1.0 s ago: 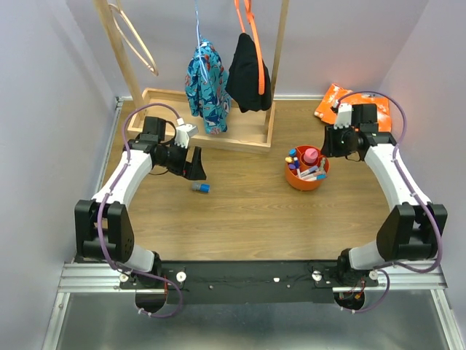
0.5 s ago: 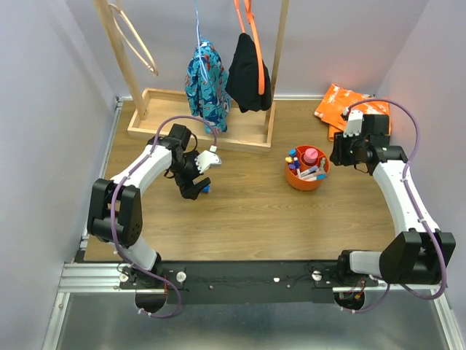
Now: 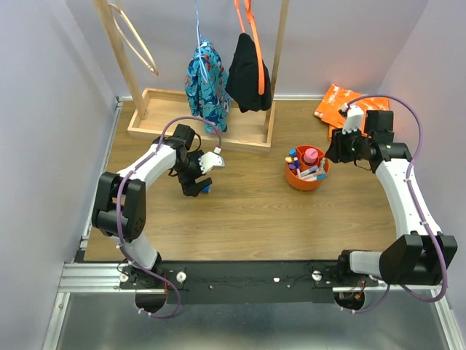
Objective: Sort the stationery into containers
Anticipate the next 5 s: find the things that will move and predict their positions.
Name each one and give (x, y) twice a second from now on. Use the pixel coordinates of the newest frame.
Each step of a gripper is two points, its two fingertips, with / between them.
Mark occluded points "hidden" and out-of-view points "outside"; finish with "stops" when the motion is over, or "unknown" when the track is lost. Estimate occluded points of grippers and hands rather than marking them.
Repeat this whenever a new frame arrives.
small blue and grey cylinder: (202, 188) (202, 188) hidden (207, 184) (279, 148) (313, 142) (317, 137) (317, 139) hidden hidden (299, 155)
robot's left gripper: (193, 177)/(197, 195) (197, 180)/(200, 195) (206, 182)/(207, 196) (211, 184)/(211, 189) (279, 156)/(278, 162) (318, 136)/(319, 142) (319, 134)/(321, 138) (318, 138)/(320, 142) (316, 135)/(320, 144) (311, 130)/(320, 148) (282, 125)/(294, 146)
robot's right gripper: (326, 155)/(333, 153) (326, 155)/(333, 153) (326, 155)/(333, 153) (328, 153)/(335, 152) (342, 155)/(350, 155) (349, 163)/(357, 164) (352, 165)/(360, 166) (353, 168)/(361, 170) (351, 168)/(362, 171) (350, 168)/(362, 171) (346, 161)/(363, 164)

